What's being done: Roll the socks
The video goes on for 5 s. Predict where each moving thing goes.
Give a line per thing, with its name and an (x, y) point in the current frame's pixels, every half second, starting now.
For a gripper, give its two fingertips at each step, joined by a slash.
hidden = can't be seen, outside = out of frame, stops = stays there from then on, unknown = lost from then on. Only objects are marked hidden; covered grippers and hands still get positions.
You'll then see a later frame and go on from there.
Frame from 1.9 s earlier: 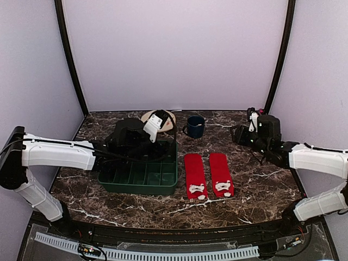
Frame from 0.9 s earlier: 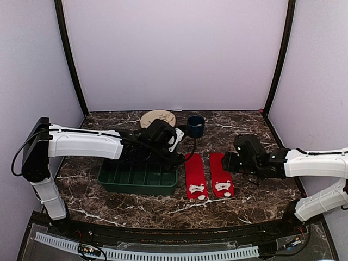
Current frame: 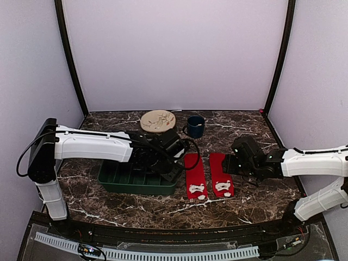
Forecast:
green divided tray: (139, 166) (138, 166) (141, 161) (126, 155) (115, 147) (113, 137) (114, 145) stops
robot's left gripper: (169, 168)/(180, 176) (173, 172)/(180, 177) (165, 176)/(168, 179) (143, 181)/(145, 183) (133, 172)/(135, 173) (125, 161)/(126, 162) (122, 168)/(123, 169) (116, 157)/(123, 164) (142, 142)/(150, 150) (148, 160)/(159, 169) (152, 159)/(163, 167)
robot's right gripper: (222, 162)/(236, 165) (222, 162)/(236, 165) (222, 163)/(236, 165) (219, 161)/(234, 163) (214, 165)/(229, 165) (210, 165)/(226, 164) (210, 166)/(225, 164) (208, 168)/(224, 166) (201, 180)/(216, 174) (193, 198)/(205, 187) (198, 200)/(205, 191)

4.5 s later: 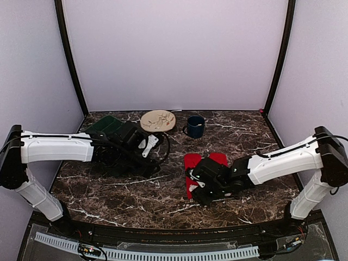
red sock with white decoration: (195, 176) (195, 176) (195, 176) (195, 178) (189, 180) stops
robot's left gripper: (149, 160)/(159, 169) (152, 160)/(163, 168) (153, 162)/(163, 169) (150, 169)/(160, 177) (154, 177)/(164, 188) (163, 185)/(170, 201) (171, 188)/(175, 205) (175, 182)/(178, 197) (171, 182)/(173, 197) (170, 182)/(172, 196) (174, 186)/(175, 199)
robot's right gripper: (193, 198)/(205, 187) (198, 200)/(205, 191) (201, 200)/(203, 196) (198, 200)/(198, 200) (187, 195)/(187, 195) (186, 198)/(186, 198) (186, 194)/(187, 194) (187, 193)/(187, 193) stops

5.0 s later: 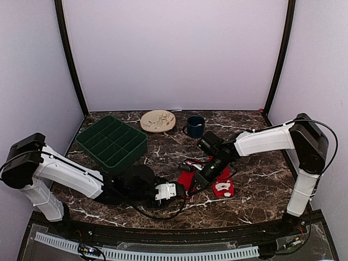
robot's left gripper: (174, 185)/(175, 199) (177, 187)/(178, 199) (178, 187)/(179, 196) (179, 190)/(179, 194) (177, 195)/(177, 196) (180, 197)/(180, 198) (177, 201)/(177, 201) (180, 196)/(180, 196) (177, 196)/(177, 196) (176, 200)/(176, 200) (174, 200)/(175, 200)
robot's right gripper: (189, 194)/(189, 194) (190, 194)/(190, 194) (190, 195)/(190, 195) (191, 195)/(191, 195) (190, 195)/(192, 195) (191, 195)/(195, 194) (195, 191)/(200, 189) (202, 185)/(207, 182) (199, 189)/(204, 183) (192, 199)/(196, 192) (189, 203)/(192, 196)

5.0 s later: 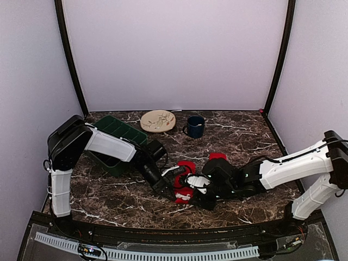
robot's left gripper: (175, 200)/(175, 200) (175, 200)/(175, 200) (173, 200)/(174, 200) (173, 201)/(173, 201) (172, 198)/(174, 199) (169, 193)/(172, 195) (166, 188)/(172, 190) (153, 179)/(162, 185) (165, 179)/(171, 194) (168, 187)/(170, 202) (174, 190)/(173, 204)
robot's right gripper: (189, 203)/(192, 196) (186, 205)/(189, 198) (185, 205)/(187, 200) (185, 204)/(185, 204) (187, 200)/(187, 200) (186, 199)/(186, 199) (185, 200)/(186, 199) (188, 199)/(188, 199) (186, 197)/(186, 197) (186, 199)/(186, 199) (186, 200)/(186, 200)

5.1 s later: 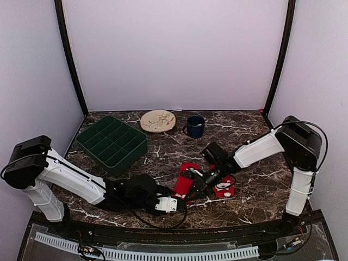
red sock with white decoration: (185, 182) (185, 182) (186, 182) (186, 182) (186, 183) (188, 183) (187, 183) (184, 186) (184, 190) stops
robot's left gripper: (175, 192)/(174, 205) (177, 196)/(176, 205) (177, 196)/(177, 200) (178, 197)/(178, 199) (178, 200)/(178, 202) (179, 201)/(179, 202) (179, 200)/(179, 201) (179, 203)/(179, 203) (179, 206)/(179, 207) (178, 209)/(178, 209) (178, 210)/(179, 210)
robot's right gripper: (186, 200)/(186, 200) (186, 200)/(186, 200) (186, 200)/(186, 200) (185, 198)/(187, 199) (188, 197)/(192, 198) (193, 190)/(197, 191) (204, 181)/(209, 182) (204, 183)/(210, 181) (198, 193)/(204, 188) (195, 207)/(199, 199) (189, 215)/(193, 206)

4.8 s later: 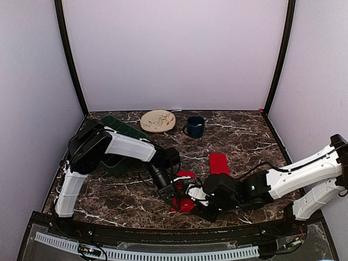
robot's left gripper: (178, 209)/(178, 209) (179, 210)/(179, 210) (178, 210)/(178, 210) (178, 210)/(178, 210) (178, 210)/(178, 210) (177, 210)/(178, 210) (175, 208)/(177, 208) (172, 205)/(173, 205) (167, 198)/(169, 199) (161, 188)/(164, 191) (161, 181)/(164, 186)
robot's right gripper: (190, 212)/(195, 204) (187, 214)/(190, 205) (188, 215)/(190, 206) (189, 212)/(190, 207) (189, 211)/(189, 210) (190, 209)/(190, 209) (189, 209)/(189, 208) (189, 209)/(189, 208) (189, 208)/(190, 208) (186, 202)/(186, 202) (187, 207)/(187, 206)

